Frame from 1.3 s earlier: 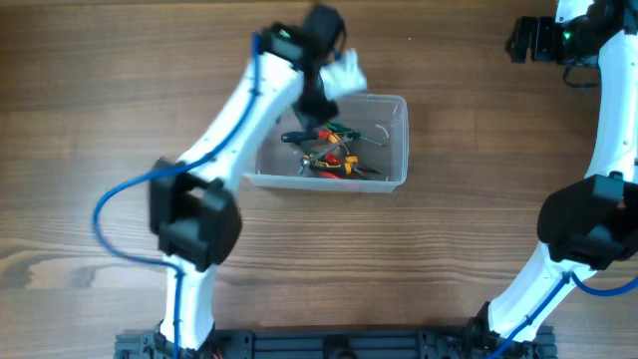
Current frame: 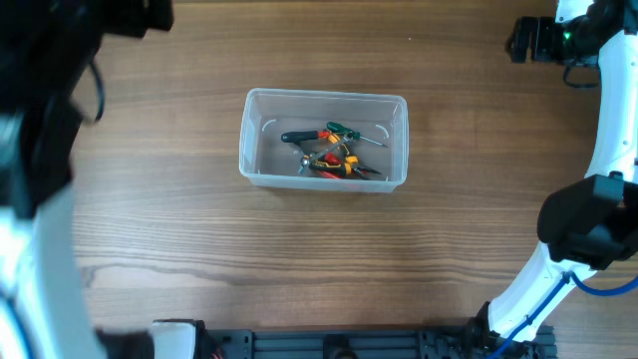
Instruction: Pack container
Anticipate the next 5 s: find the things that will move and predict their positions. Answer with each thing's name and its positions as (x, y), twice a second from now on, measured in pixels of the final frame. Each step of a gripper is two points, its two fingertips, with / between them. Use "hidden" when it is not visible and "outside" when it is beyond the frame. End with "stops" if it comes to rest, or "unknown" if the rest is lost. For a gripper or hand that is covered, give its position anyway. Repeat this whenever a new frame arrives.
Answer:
robot's left gripper: outside (93, 147)/(179, 160) (173, 181)/(230, 194) (190, 194)/(241, 205) (181, 191)/(233, 199) (164, 194)/(217, 193) stops
robot's right gripper: (508, 46)/(560, 47) (508, 46)/(560, 47) (508, 46)/(560, 47) (508, 46)/(560, 47) (508, 46)/(560, 47) (508, 46)/(560, 47) (509, 46)/(560, 47) (559, 43)/outside (537, 189)/(636, 167) (494, 278)/(567, 262) (544, 148)/outside

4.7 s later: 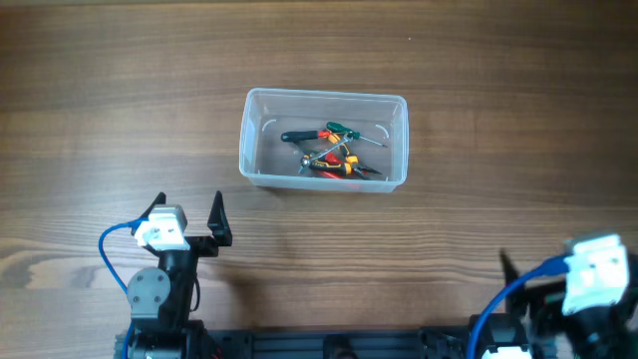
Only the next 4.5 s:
robot's right gripper: (505, 247)/(584, 228) (501, 154)/(599, 133) (438, 189)/(502, 163) (429, 194)/(486, 169) (447, 182)/(508, 170) (458, 181)/(514, 178) stops

